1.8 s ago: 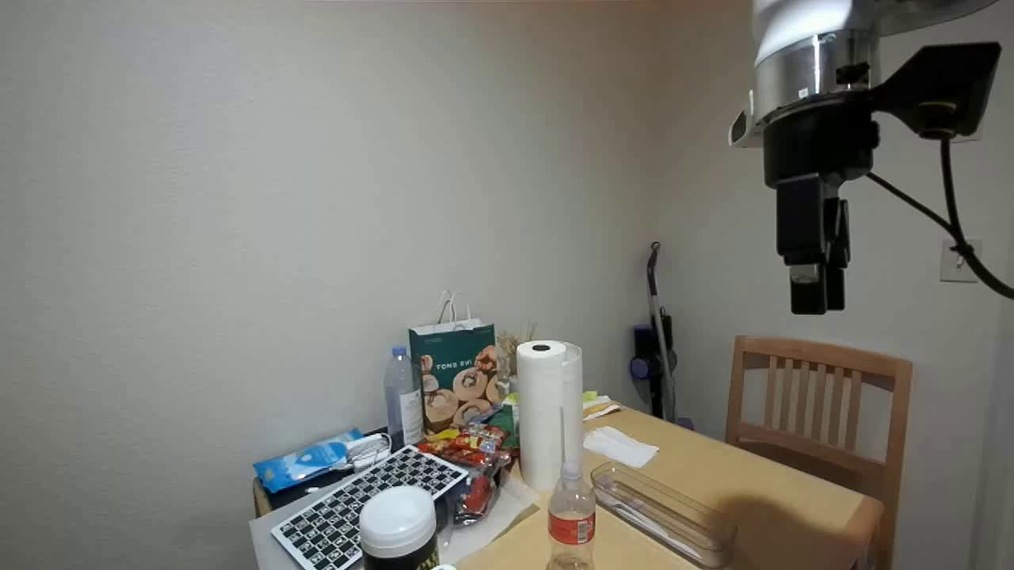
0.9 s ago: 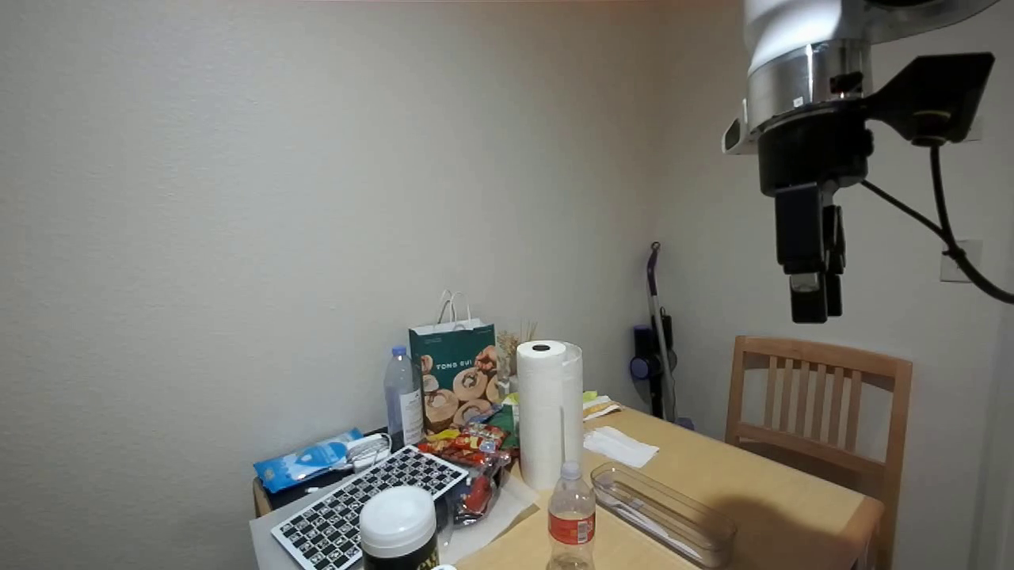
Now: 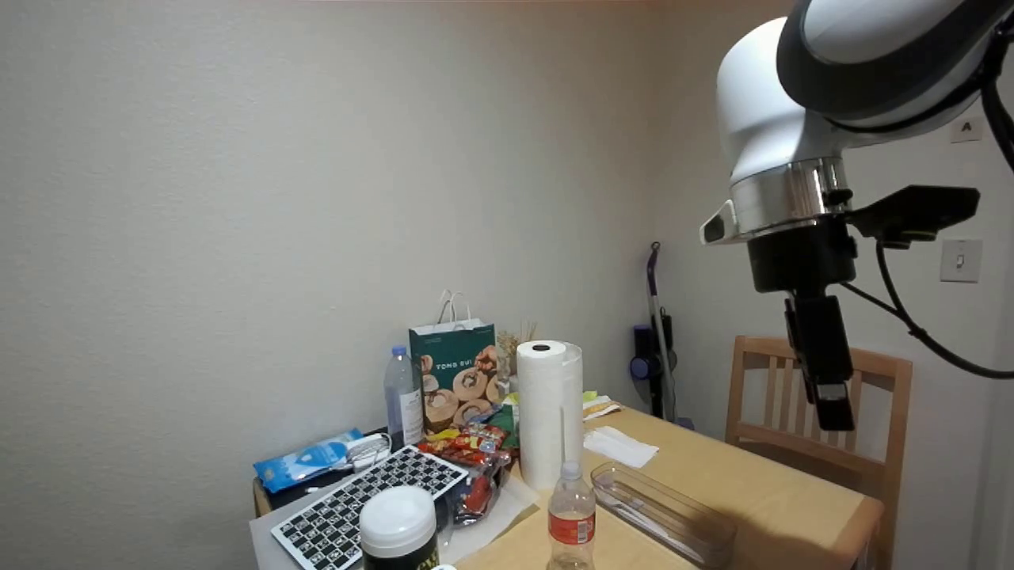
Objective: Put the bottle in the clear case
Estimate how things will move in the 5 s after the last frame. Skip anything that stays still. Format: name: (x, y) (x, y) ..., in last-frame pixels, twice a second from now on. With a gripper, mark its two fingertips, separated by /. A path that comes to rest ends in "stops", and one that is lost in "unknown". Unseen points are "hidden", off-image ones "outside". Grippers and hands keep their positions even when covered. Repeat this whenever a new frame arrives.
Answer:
gripper: (824, 404)/(837, 429) (785, 410)/(798, 441) (728, 461)/(738, 502) (722, 470)/(721, 513) (718, 486)/(689, 538) (713, 485)/(682, 536) (664, 474)/(629, 519) (657, 479)/(622, 523) (615, 460)/(579, 500) (607, 455)/(570, 494) (593, 473)/(554, 511)

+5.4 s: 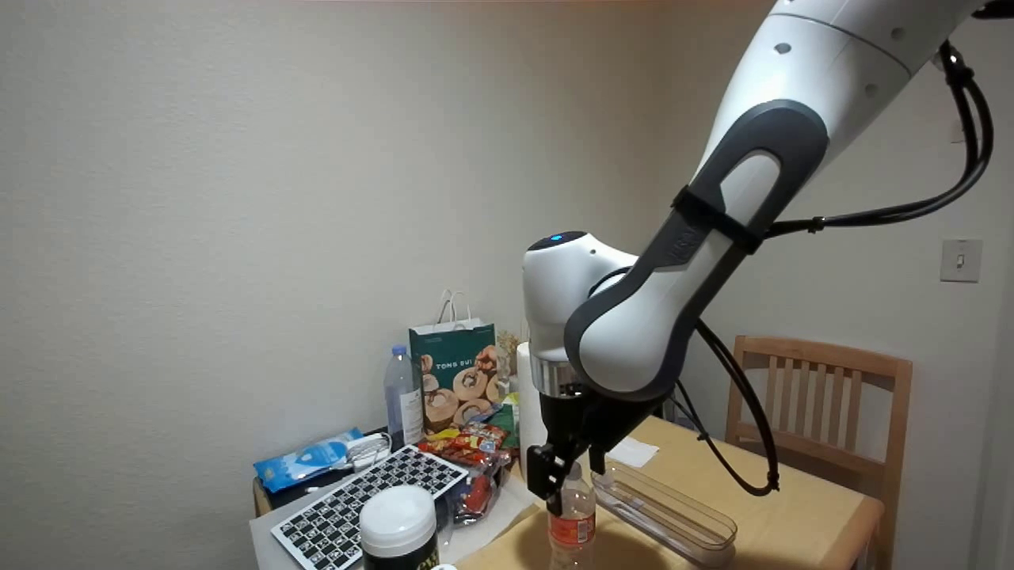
clear plastic bottle with red label: (572, 532) (565, 536) (557, 541) (560, 539) (561, 536) (557, 534) (546, 529) (551, 525) (587, 511) (629, 495) (650, 490)
gripper: (596, 473)/(557, 510) (590, 515)/(557, 541) (580, 528)/(561, 544) (590, 513)/(550, 544) (601, 490)/(554, 524) (577, 490)/(528, 519) (552, 500)/(520, 516) (551, 500)/(532, 510) (598, 473)/(583, 486) (633, 449)/(619, 459) (639, 457)/(627, 469)

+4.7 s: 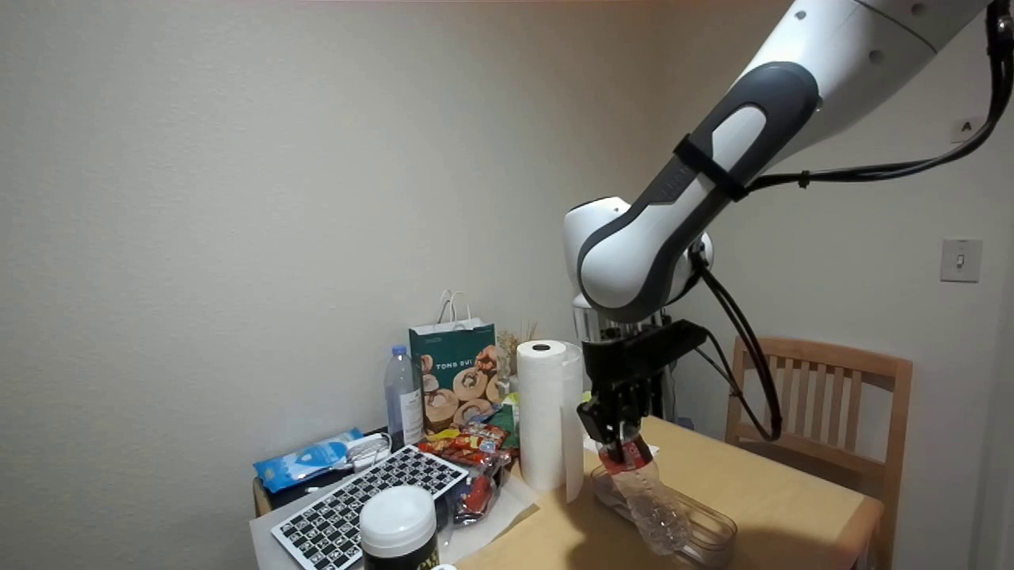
clear plastic bottle with red label: (643, 489) (653, 489) (657, 462) (697, 478) (688, 489) (680, 485) (670, 485) (661, 487) (671, 497) (685, 516) (694, 534)
long clear plastic case: (662, 515) (662, 515) (662, 515) (662, 515) (666, 518) (667, 519) (666, 520) (665, 521) (666, 522) (673, 531) (684, 546)
gripper: (632, 450)/(618, 460) (642, 453)/(632, 466) (645, 432)/(636, 444) (680, 447)/(669, 460) (671, 458)/(657, 471) (664, 455)/(650, 466) (669, 457)/(656, 469) (650, 457)/(637, 468) (657, 465)/(645, 478) (668, 485)/(655, 497) (681, 505)/(667, 517)

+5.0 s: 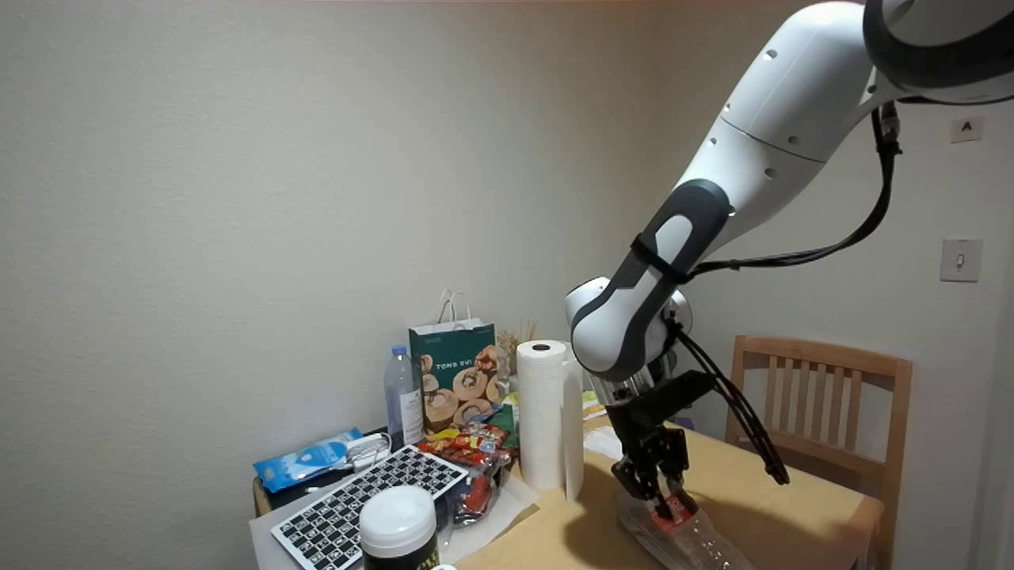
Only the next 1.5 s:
gripper: (681, 505)/(667, 517) (692, 507)/(665, 530) (696, 507)/(657, 537) (647, 433)/(606, 460)

